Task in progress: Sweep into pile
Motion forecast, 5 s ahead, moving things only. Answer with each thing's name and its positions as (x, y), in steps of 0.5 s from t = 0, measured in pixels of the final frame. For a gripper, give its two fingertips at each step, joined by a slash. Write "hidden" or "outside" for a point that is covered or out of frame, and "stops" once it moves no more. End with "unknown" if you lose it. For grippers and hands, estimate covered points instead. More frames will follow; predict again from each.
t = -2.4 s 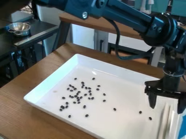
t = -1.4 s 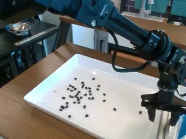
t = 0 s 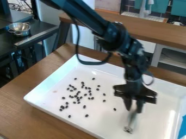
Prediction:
silver metal bar: (133, 115) (105, 106) (77, 97) (54, 93) (70, 87) (86, 101) (87, 109) (85, 111) (67, 105) (53, 98) (69, 96)
black beans: (82, 97) (77, 96) (71, 95) (49, 95) (51, 95) (51, 95) (51, 95) (51, 95) (49, 96) (46, 98) (46, 97)
white tray: (109, 101) (109, 101) (109, 101) (108, 103) (107, 104) (107, 104) (107, 104) (107, 103) (107, 104) stops
black robot gripper: (128, 111)/(139, 113) (100, 102)/(109, 104) (72, 94)/(80, 95) (46, 91)/(55, 91) (63, 83)/(73, 83) (80, 97)/(90, 97) (81, 106)/(91, 106) (79, 109)/(89, 110) (61, 102)/(70, 104) (46, 96)/(55, 98) (63, 94)/(72, 95)

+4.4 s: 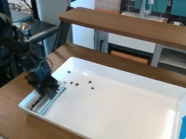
silver metal bar: (50, 99) (66, 96) (82, 94) (99, 92) (94, 89) (84, 86) (75, 83) (67, 83) (68, 83) (91, 85) (135, 107)
black beans: (46, 98) (46, 97) (47, 97) (47, 96) (47, 96) (47, 95) (47, 94) (46, 95) stops
black robot gripper: (43, 96)/(52, 99) (60, 94)/(69, 96) (77, 92)/(86, 92) (94, 90)/(103, 89) (90, 87)/(99, 86) (80, 85)/(89, 83) (70, 82)/(79, 80) (63, 81)/(72, 81) (64, 80)/(73, 80) (86, 82)/(96, 83) (130, 102)/(141, 104)

